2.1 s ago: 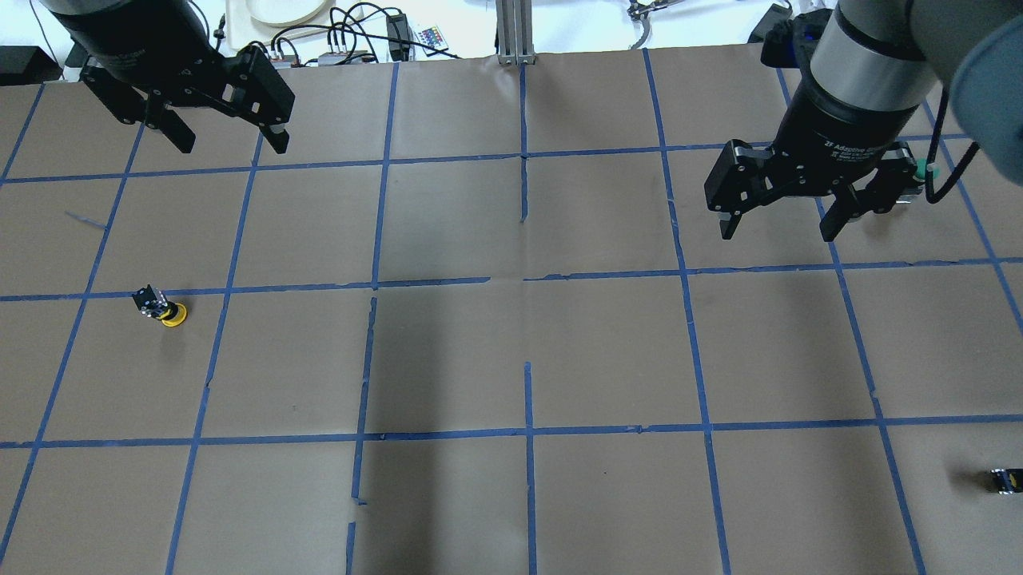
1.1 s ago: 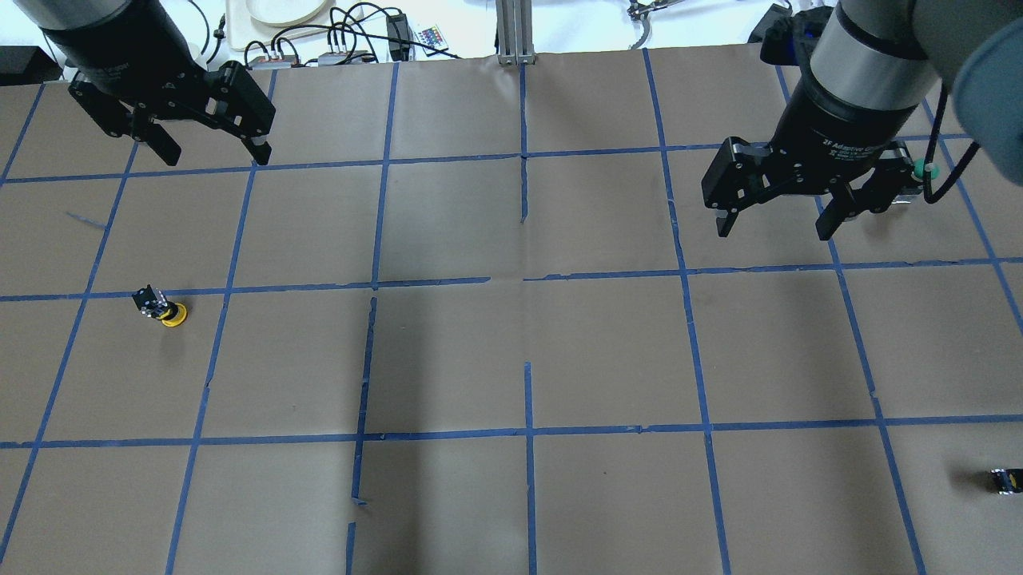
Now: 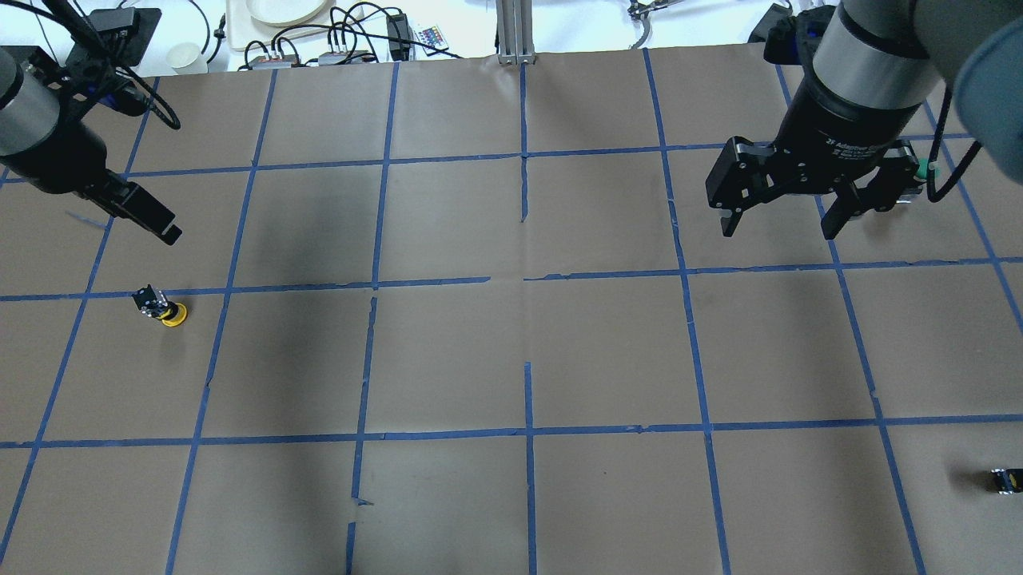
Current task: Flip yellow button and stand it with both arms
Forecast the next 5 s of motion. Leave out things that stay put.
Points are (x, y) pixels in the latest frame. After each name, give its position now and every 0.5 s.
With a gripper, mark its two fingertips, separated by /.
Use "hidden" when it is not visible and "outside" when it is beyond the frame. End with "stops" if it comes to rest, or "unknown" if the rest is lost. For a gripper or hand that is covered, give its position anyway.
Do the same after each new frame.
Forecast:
robot's left gripper: (120, 211)/(172, 237) (117, 242)/(155, 277) (109, 272)/(141, 303) (121, 283)/(149, 315) (129, 288)/(158, 320) (138, 282)/(166, 314) (143, 275)/(170, 309) (141, 273)/(167, 308) (137, 275)/(161, 311) stops

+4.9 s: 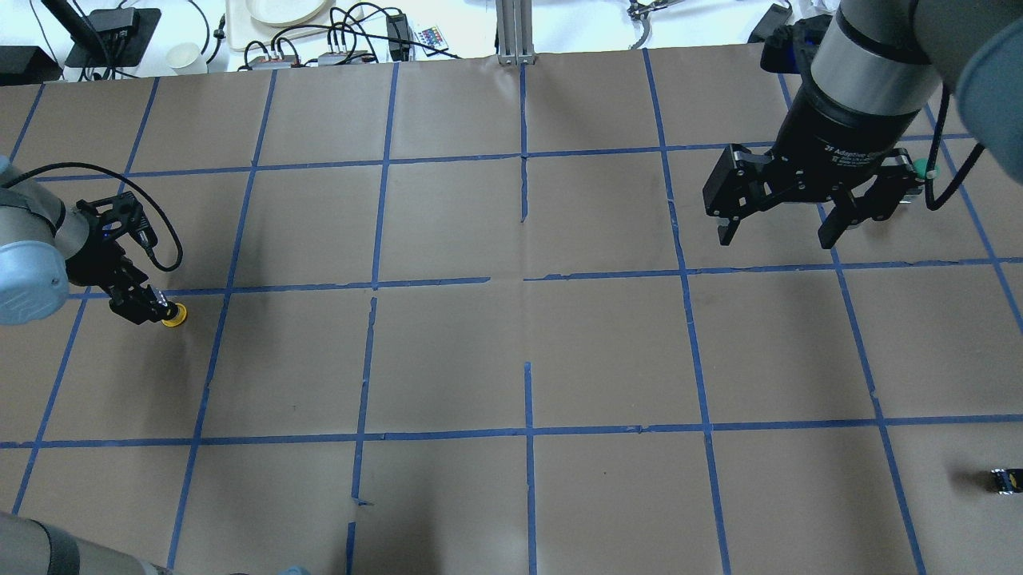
yellow push button: (161, 307) (161, 306) (173, 300) (275, 265) (376, 230) (475, 203) (530, 174) (558, 160) (566, 163) stops
robot's left gripper: (140, 279)/(158, 314) (143, 288)/(153, 306) (152, 282)/(161, 300) (234, 264)/(242, 280) (351, 220)/(361, 229) (452, 198)/(463, 198) (508, 172)/(520, 168) (526, 160)/(539, 159) (532, 164)/(546, 164) stops
robot's right gripper: (728, 240)/(820, 243) (728, 240)/(821, 243) (728, 239)/(820, 242) (728, 227)/(819, 236) (752, 187)/(831, 230) (715, 123)/(767, 200) (684, 84)/(713, 175) (657, 89)/(678, 180) (639, 126)/(660, 214) (611, 155)/(635, 244) (596, 153)/(621, 243)

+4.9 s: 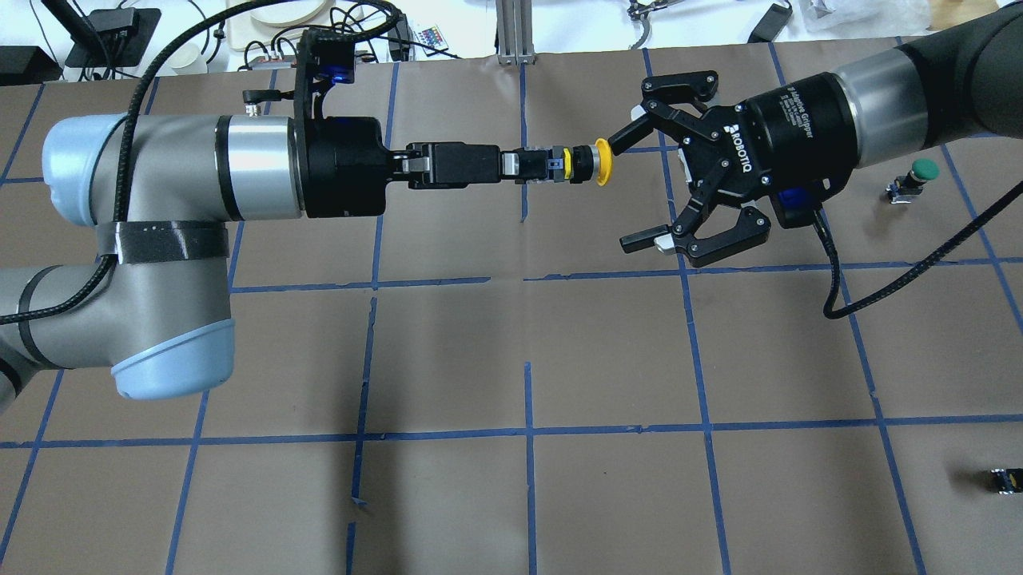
robot's right gripper: (596, 155)/(620, 245) (612, 132)/(633, 222) (610, 130)/(632, 219) (605, 121)/(623, 210) (592, 142)/(611, 229) (579, 153)/(596, 230) (577, 168)/(586, 208) (578, 166)/(586, 204) (579, 163)/(587, 200) (587, 148)/(601, 210) (600, 165)/(630, 258)

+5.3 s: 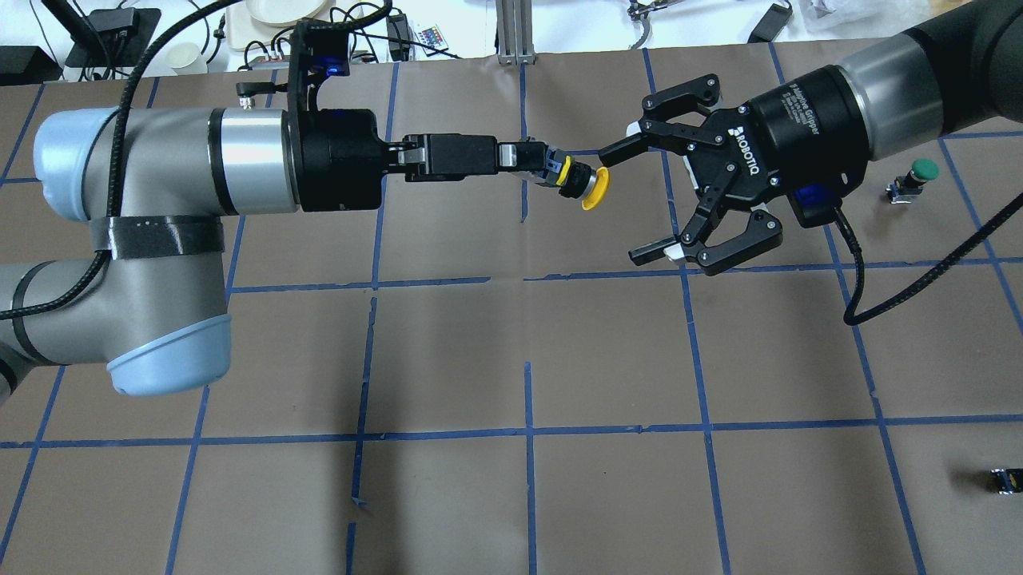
yellow push button: (564, 172) (564, 171) (564, 169) (564, 169) (564, 169) (564, 169) (567, 171) (567, 168) (570, 168) (622, 194) (757, 240)
robot's left gripper: (531, 158)/(544, 156) (531, 157)/(544, 156) (531, 156)/(544, 154) (530, 155)/(544, 154) (531, 156)/(544, 154) (531, 156)/(544, 154) (531, 157)/(545, 155) (530, 155)/(544, 153) (510, 154)/(537, 143) (453, 120)/(476, 98) (416, 140)/(446, 111)
robot's right gripper: (600, 168)/(629, 258) (596, 131)/(616, 219) (589, 133)/(606, 216) (574, 145)/(592, 227) (573, 152)/(591, 229) (573, 156)/(589, 227) (573, 176)/(581, 212) (573, 174)/(582, 210) (574, 172)/(582, 208) (624, 189)/(637, 225) (752, 221)/(780, 249)

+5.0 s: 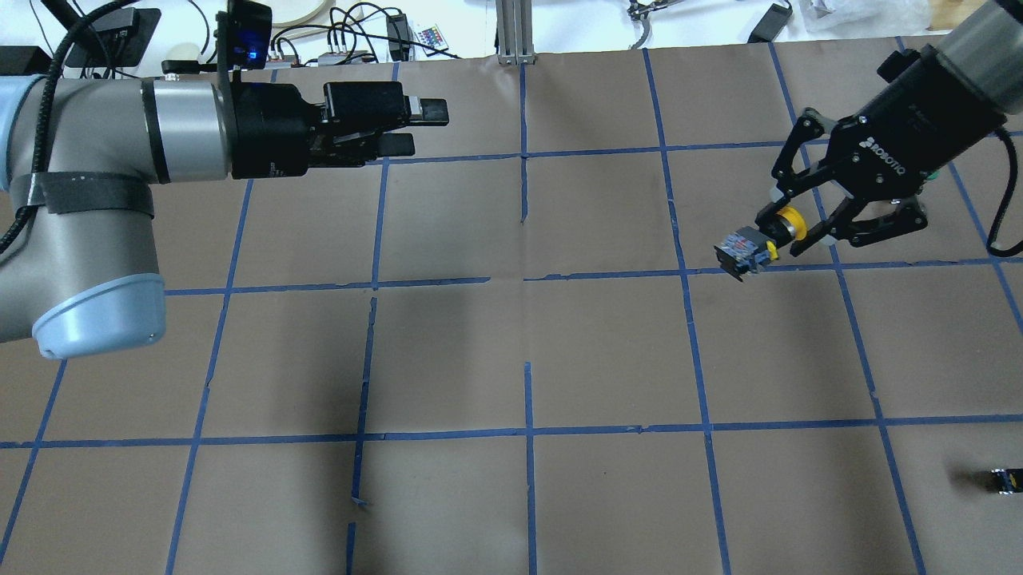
yellow push button: (759, 241) (859, 226) (956, 212) (992, 212) (990, 210) (999, 214) (993, 232) (986, 243) (969, 256) (947, 269) (943, 271)
robot's left gripper: (415, 140)/(446, 111) (366, 138)/(413, 101) (326, 149)/(396, 129) (290, 168)/(369, 162) (267, 191)/(350, 192) (268, 201)/(350, 202) (269, 198)/(351, 199) (269, 198)/(352, 199) (251, 187)/(335, 189) (230, 182)/(314, 180) (227, 180)/(311, 179)
robot's right gripper: (754, 222)/(783, 249) (881, 218)/(913, 221) (943, 194)/(969, 180) (983, 206)/(1002, 184) (981, 202)/(999, 180) (992, 206)/(1007, 183) (990, 229)/(1005, 205) (984, 241)/(998, 217) (971, 249)/(985, 227) (947, 266)/(960, 245) (944, 269)/(957, 247)

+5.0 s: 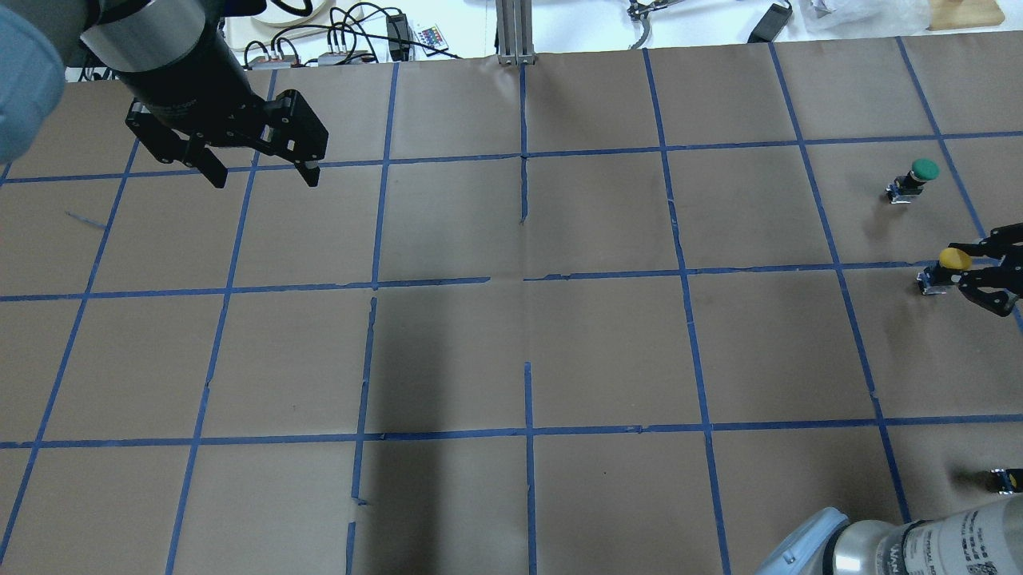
robot's left gripper: (227, 180)/(311, 179) (226, 179)/(310, 177) (224, 174)/(309, 172) stops
robot's right gripper: (944, 269)/(957, 247) (944, 269)/(957, 248) (942, 273)/(958, 247) (945, 278)/(970, 240) (971, 266)/(1006, 228) (997, 240)/outside (953, 223)/(1014, 222) (897, 194)/(976, 206) (828, 205)/(920, 217) (777, 226)/(879, 230) (746, 251)/(844, 256)

